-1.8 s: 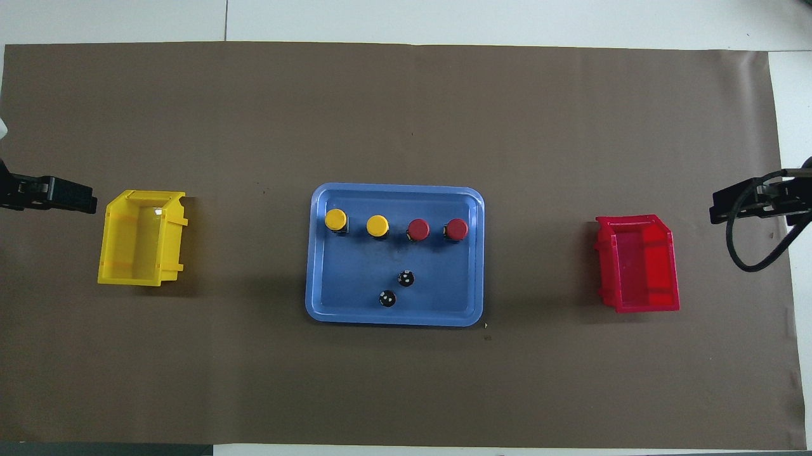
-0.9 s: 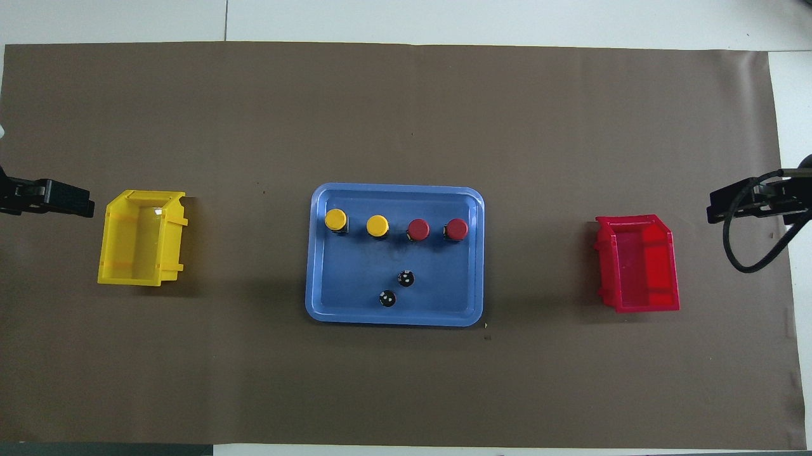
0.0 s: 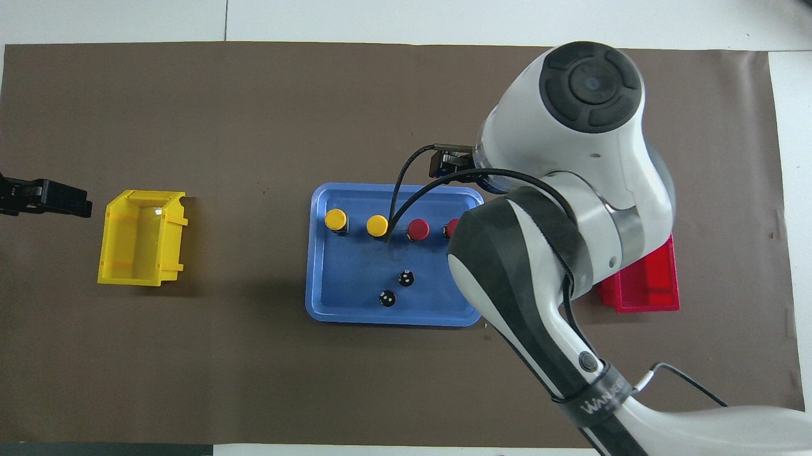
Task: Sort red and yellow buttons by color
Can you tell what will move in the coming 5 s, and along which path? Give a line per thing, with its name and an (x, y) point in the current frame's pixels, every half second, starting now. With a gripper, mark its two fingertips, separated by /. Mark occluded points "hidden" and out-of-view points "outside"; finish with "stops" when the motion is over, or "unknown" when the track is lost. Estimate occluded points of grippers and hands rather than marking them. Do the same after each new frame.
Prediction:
yellow button: (336, 220) (336, 220) (336, 220) (336, 220) (336, 220) (336, 220) (336, 220) hidden (336, 220) (336, 220) (312, 228)
red button: (455, 231) (455, 231) (455, 231) (455, 231) hidden hidden hidden (579, 225) (643, 248) (647, 265) (644, 274)
robot's left gripper: (83, 208)/(16, 207) (81, 208)/(13, 208) (77, 210)/(10, 211) (111, 203)/(44, 206) (247, 195)/(188, 205) (309, 192)/(258, 204) (335, 201)/(290, 210) (351, 215)/(309, 223) (355, 213)/(316, 221) (345, 213)/(324, 218) (331, 214)/(310, 219)
robot's right gripper: (509, 185)/(451, 177) (498, 208)/(450, 201) (480, 213)/(441, 210) (475, 217)/(439, 214) (474, 221)/(441, 220) (467, 225)/(446, 225) (479, 220)/(457, 220) (607, 207)/(582, 209) (669, 249)/(645, 249) (660, 257)/(638, 257) (658, 270)/(637, 271)

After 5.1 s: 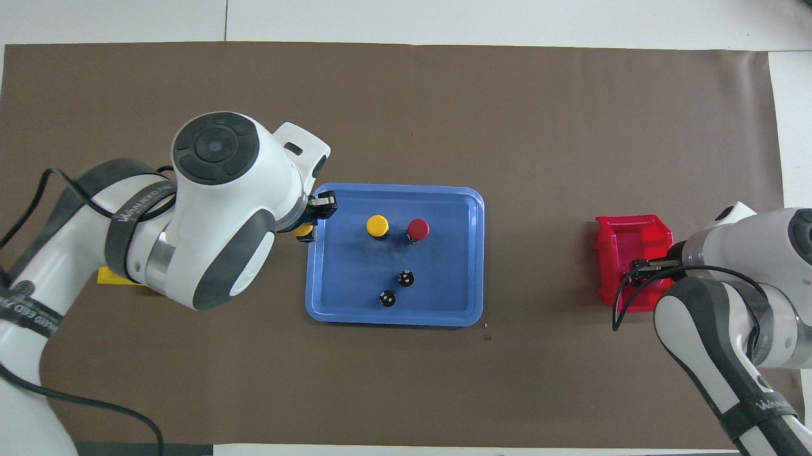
yellow button: (304, 231) (174, 228) (129, 234) (126, 249) (132, 257) (134, 259) (134, 260) (134, 260) (134, 260) (134, 260) hidden
red button: (417, 231) (417, 231) (417, 231) (417, 231) (417, 231) hidden hidden hidden hidden hidden (494, 199)
robot's left gripper: (315, 217)/(292, 222) (185, 216)/(160, 220) (113, 220)/(88, 222) (127, 240)/(105, 243) (139, 247)/(118, 249) (142, 250)/(121, 253) (138, 251)/(117, 255) (142, 251)/(118, 255) (144, 250)/(114, 254) (128, 237)/(90, 242) (222, 218)/(167, 227)
robot's right gripper: (657, 270)/(636, 271) (653, 277)/(632, 278) (660, 277)/(628, 278) (673, 257)/(639, 259) (553, 202)/(513, 199) (433, 213)/(397, 210) (428, 215)/(394, 212) (432, 219)/(400, 216) (437, 226)/(405, 225) (431, 227)/(410, 226) (468, 201)/(446, 200)

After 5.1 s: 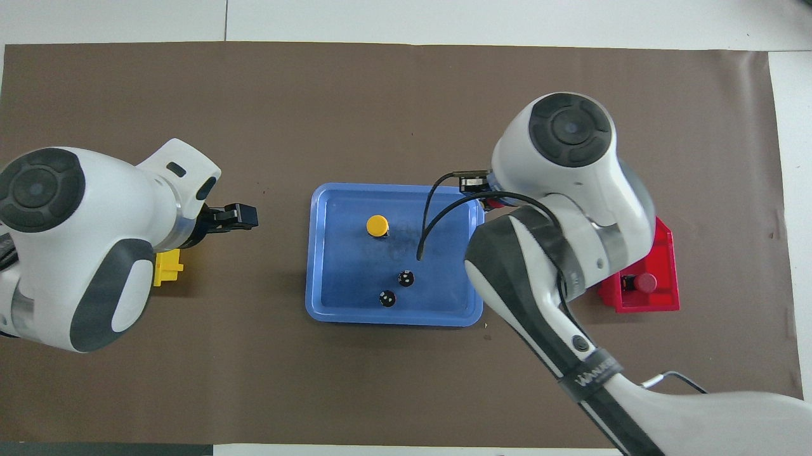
yellow button: (377, 227) (377, 227) (377, 227) hidden hidden hidden hidden (212, 190) (114, 187) (117, 208) (124, 215)
red button: (494, 199) (640, 208) (647, 221) (644, 236) (641, 245) (637, 252) stops
robot's left gripper: (249, 221)/(195, 230) (350, 218)/(298, 228) (391, 217)/(342, 224) (402, 227)/(356, 231) (394, 224)/(360, 228) (388, 223)/(368, 225) (358, 215)/(337, 218) (212, 180)/(189, 184) (108, 182)/(85, 182) (116, 207)/(94, 207) (124, 213)/(102, 213)
robot's right gripper: (509, 193)/(486, 193) (653, 203)/(629, 203) (657, 215)/(634, 214) (656, 231)/(634, 231) (652, 239)/(631, 240) (647, 247)/(626, 247) (646, 248)/(625, 249) (651, 249)/(620, 251) (657, 244)/(625, 246) (682, 222)/(644, 226) (761, 217)/(694, 223)

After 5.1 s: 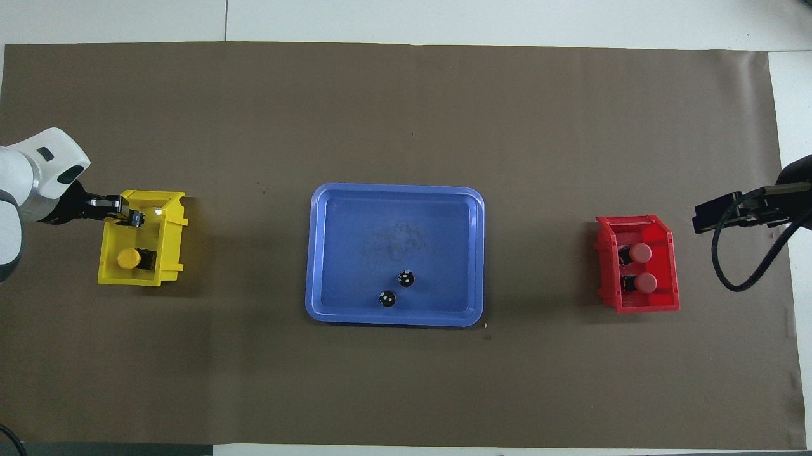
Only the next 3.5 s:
robot's left gripper: (125, 213)/(103, 213) (134, 214)/(113, 214) (145, 215)/(125, 215) (147, 214)/(126, 214) (150, 214)/(124, 213) (146, 213)/(114, 213) (109, 208)/(65, 208) (66, 219)/outside
robot's right gripper: (769, 218)/(700, 224) (785, 222)/(716, 225) (795, 212)/(726, 213) (807, 210)/(736, 211) stops

